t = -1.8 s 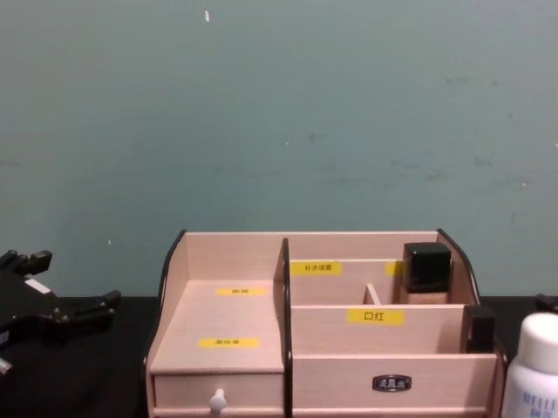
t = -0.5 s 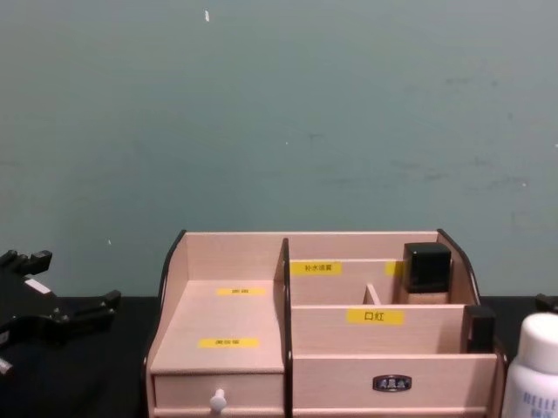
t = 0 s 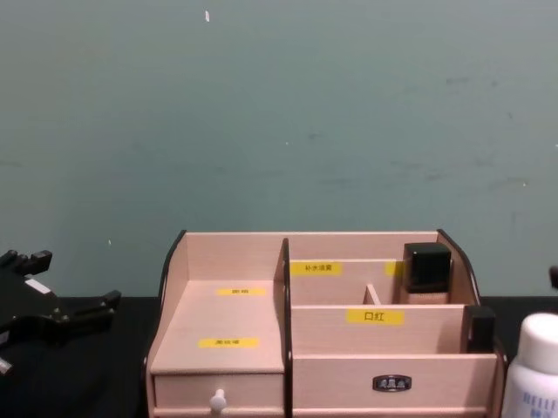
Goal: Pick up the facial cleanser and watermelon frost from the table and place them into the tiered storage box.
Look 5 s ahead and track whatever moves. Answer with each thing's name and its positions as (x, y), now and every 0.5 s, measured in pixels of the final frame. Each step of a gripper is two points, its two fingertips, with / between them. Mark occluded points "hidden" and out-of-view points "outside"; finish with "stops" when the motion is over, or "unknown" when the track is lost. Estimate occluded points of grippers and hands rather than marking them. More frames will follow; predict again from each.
robot's right gripper: outside outside outside outside outside (535, 405)/outside (520, 407)/outside (508, 400)/outside (510, 398)/outside (518, 392)/(551, 367) (516, 384)/(549, 360)

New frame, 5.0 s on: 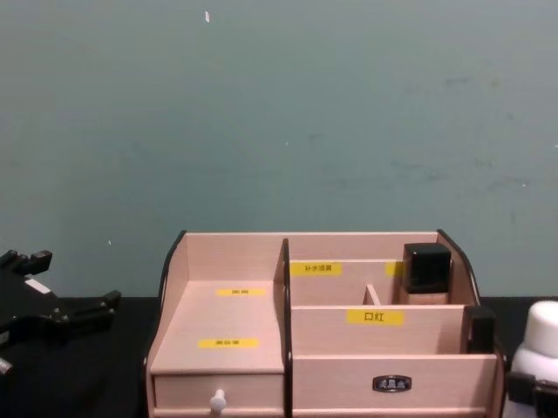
white spray bottle: (535, 409) (527, 365) (479, 297) (430, 229) (387, 207) (362, 209) (350, 216) (344, 226) (341, 241) (343, 261) (343, 274)
robot's right gripper: (516, 384)/(549, 360) (504, 337)/(536, 311) (458, 266)/(491, 242) (399, 204)/(434, 184) (353, 175)/(389, 159) (336, 192)/(370, 175) (325, 196)/(359, 180) (318, 206)/(352, 190) (321, 226)/(354, 209) (324, 249)/(357, 231) (324, 260)/(357, 241)

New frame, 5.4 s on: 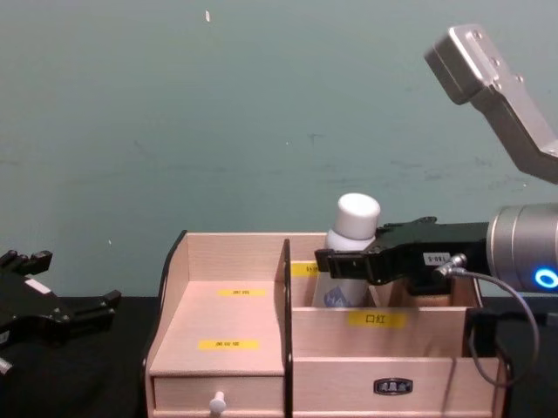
robot's right gripper: (324, 261)/(357, 242) (316, 267)/(363, 240) (320, 235)/(373, 204) (363, 213)/(418, 175) (438, 310)/(493, 254) outside/(509, 400) outside outside outside outside outside

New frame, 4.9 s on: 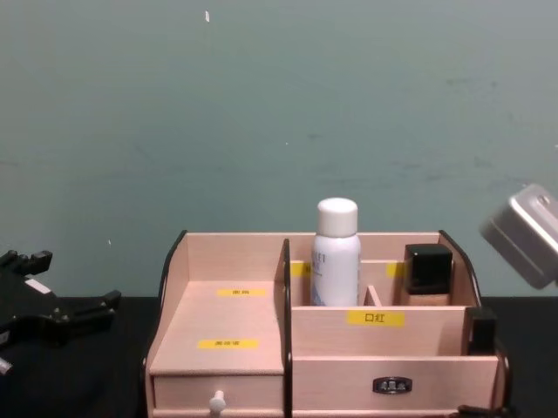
clear jar with blue lid: hidden hidden hidden hidden hidden hidden (347, 414) (250, 363) (221, 319) (232, 303) (231, 303)
robot's right gripper: outside outside outside outside outside outside outside/(375, 373) (226, 356)/(278, 315) (200, 312)/(251, 282) (214, 292)/(263, 266) (211, 297)/(259, 271)

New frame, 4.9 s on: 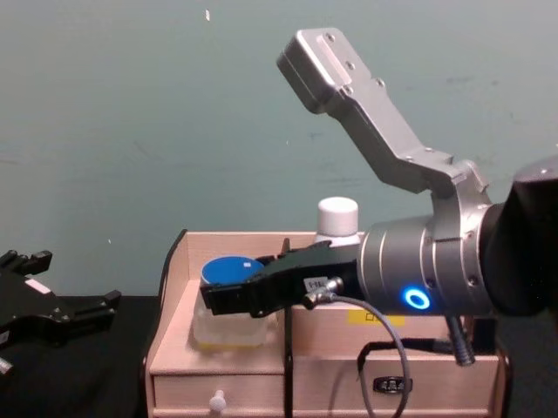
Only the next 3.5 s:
robot's right gripper: (213, 294)/(260, 268) (209, 298)/(257, 271) (204, 295)/(271, 259) (215, 232)/(286, 198) (342, 136)/(426, 100) (480, 171)/outside (496, 246)/outside (491, 257)/outside

